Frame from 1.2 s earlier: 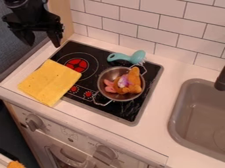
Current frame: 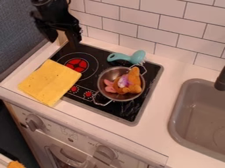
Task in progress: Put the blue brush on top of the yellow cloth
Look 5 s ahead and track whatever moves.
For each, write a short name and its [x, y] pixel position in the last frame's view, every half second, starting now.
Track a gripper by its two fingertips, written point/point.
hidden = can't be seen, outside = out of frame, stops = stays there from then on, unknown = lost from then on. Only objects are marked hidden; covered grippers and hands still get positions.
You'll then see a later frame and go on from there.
blue dish brush: [128, 58] [128, 58] [128, 58] [128, 58] [128, 58] [127, 57] [119, 49] [109, 39] [99, 29] [78, 38] [49, 60]
black robot gripper: [52, 42]/[75, 47] [70, 35]/[85, 45] [92, 39]/[101, 52] [109, 46]/[111, 60] [116, 51]/[114, 65] [119, 57]/[117, 65] [111, 51]/[110, 57] [100, 42]/[99, 47] [90, 32]/[89, 38] [67, 42]/[67, 48] [36, 64]/[37, 70]

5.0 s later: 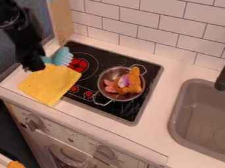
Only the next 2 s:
blue dish brush: [49, 60] [45, 69] [46, 76] [47, 79] [47, 79]
black robot gripper: [36, 64]/[37, 70] [33, 74]/[36, 80] [36, 76]/[41, 87] [37, 65]/[45, 79] [34, 50]/[44, 62]

